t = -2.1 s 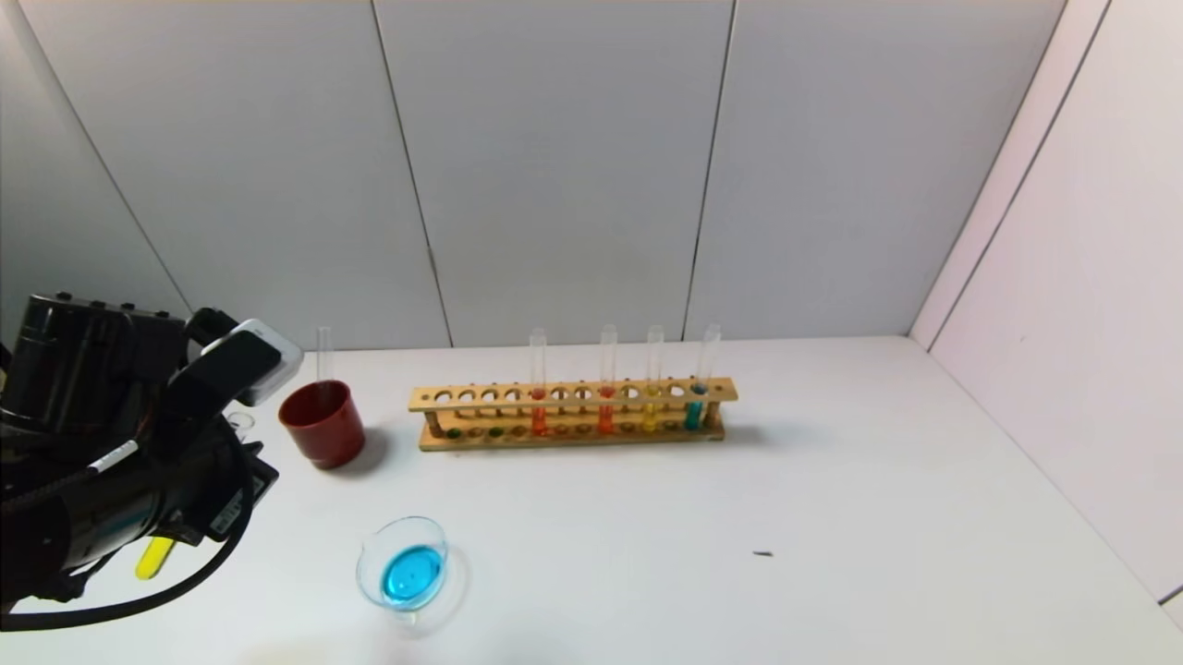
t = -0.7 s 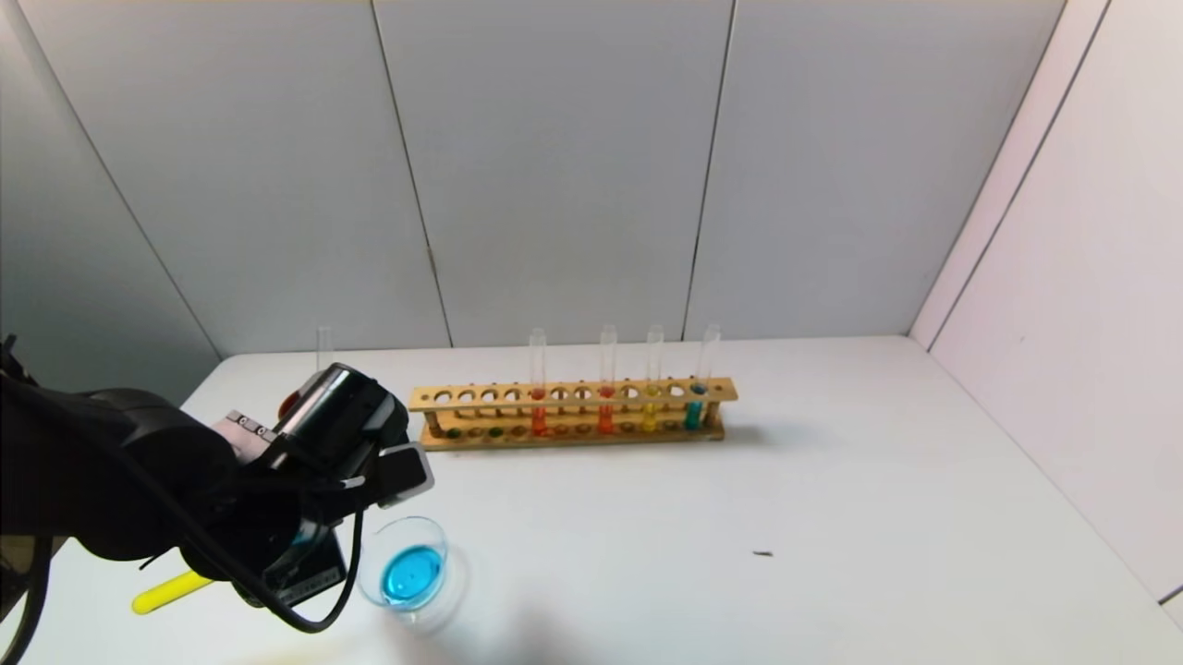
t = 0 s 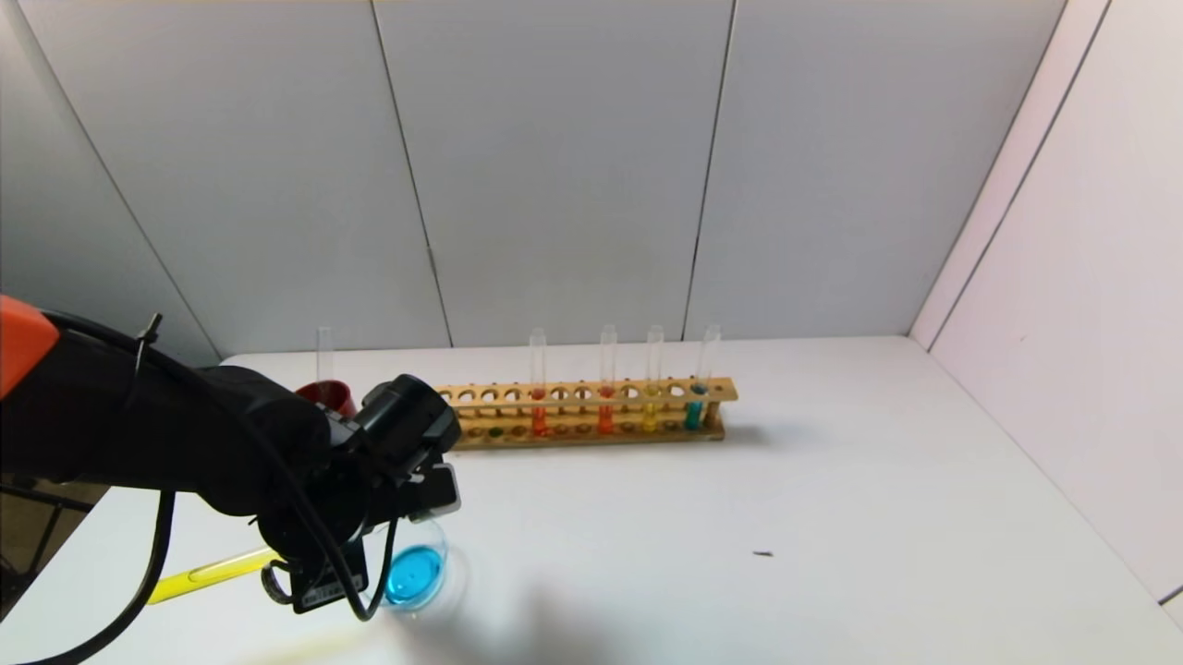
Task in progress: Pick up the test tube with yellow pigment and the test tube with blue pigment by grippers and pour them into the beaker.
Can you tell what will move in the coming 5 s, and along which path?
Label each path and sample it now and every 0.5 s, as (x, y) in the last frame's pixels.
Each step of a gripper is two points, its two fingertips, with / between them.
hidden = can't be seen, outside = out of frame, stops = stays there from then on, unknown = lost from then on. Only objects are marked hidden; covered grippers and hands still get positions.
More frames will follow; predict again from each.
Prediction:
glass test tube with yellow pigment: (255, 562) (259, 563) (267, 565) (275, 554) (276, 548) (268, 551) (269, 552) (273, 551) (277, 548) (284, 543) (267, 549)
robot's left gripper: (331, 530)/(333, 547) (321, 542)/(322, 560) (328, 547)/(328, 565) (335, 538)/(334, 556) (339, 535)/(337, 553) (320, 550)/(316, 569) (327, 550)/(323, 569) (330, 549)/(326, 568) (333, 547)/(328, 566) (341, 541)/(337, 560) (337, 541)/(340, 559)

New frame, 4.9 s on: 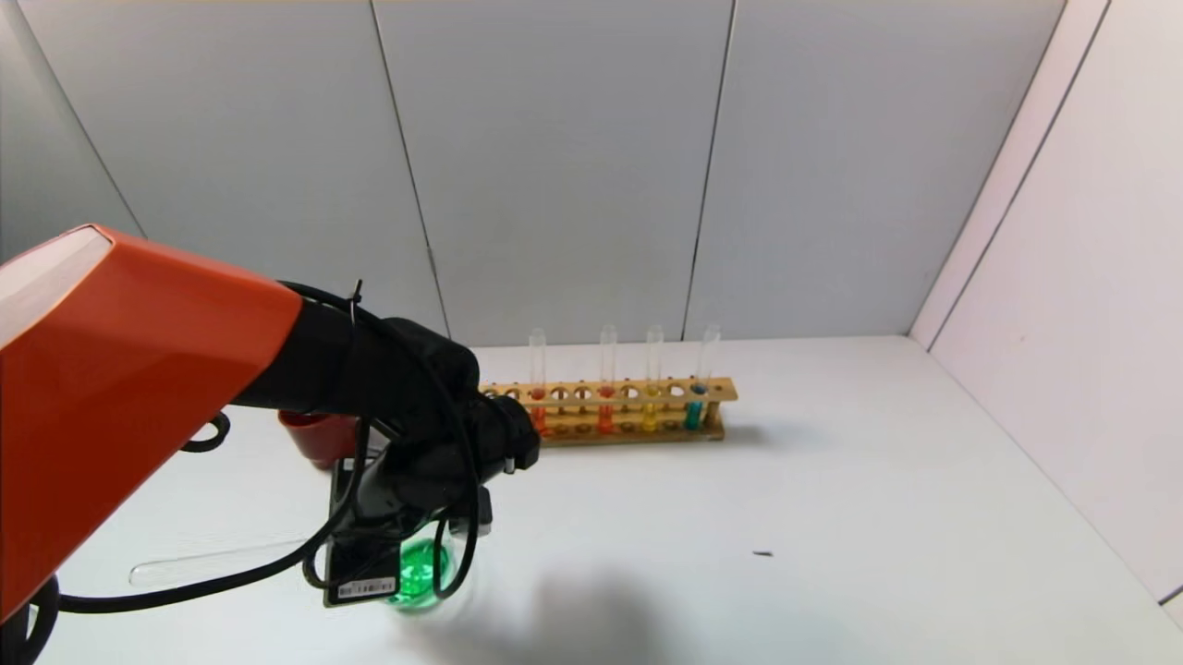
glass test tube with yellow pigment: (274, 552) (250, 536) (237, 453) (250, 392) (275, 351) (301, 316) (309, 350) (309, 382) (312, 409) (314, 420) (314, 421)
robot's left gripper: (339, 544)/(339, 562) (321, 494)/(328, 510) (293, 395)/(308, 405) (284, 335)/(301, 341) (288, 291)/(305, 293) (307, 286)/(322, 287) (317, 311)/(331, 312) (313, 344)/(327, 345) (306, 356)/(332, 358) (267, 333)/(350, 340) (190, 296)/(300, 303)

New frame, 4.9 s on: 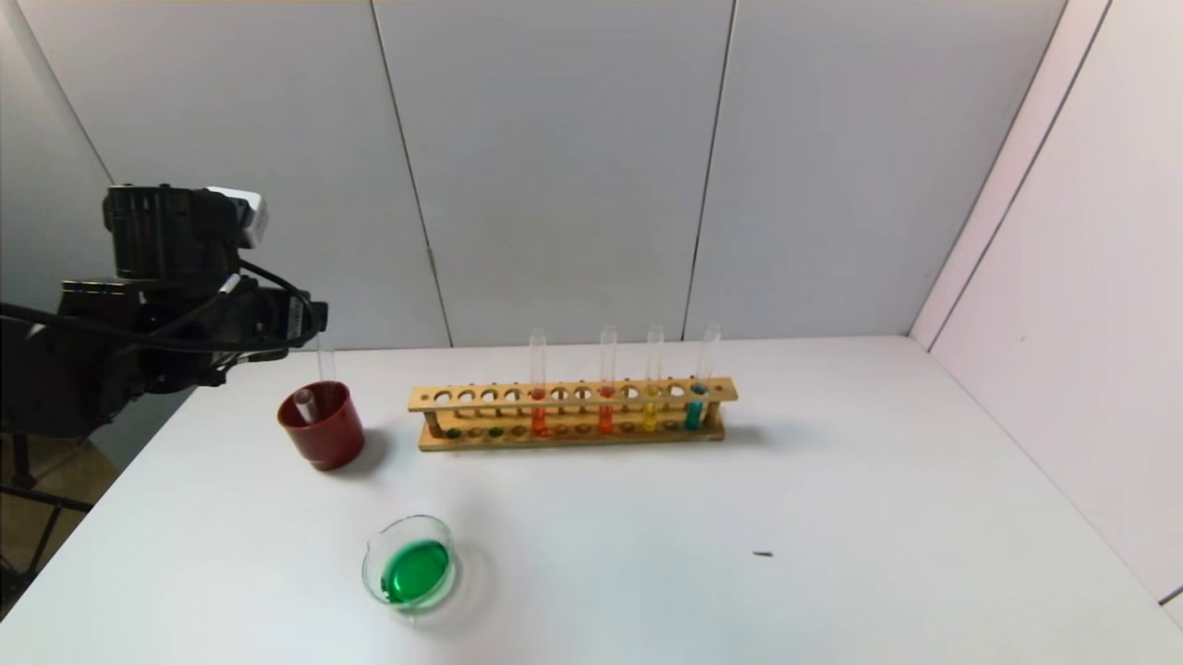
robot's left gripper: (218, 301)/(320, 308) (65, 313)/(210, 318) outside/(21, 403) outside outside outside outside outside outside stops

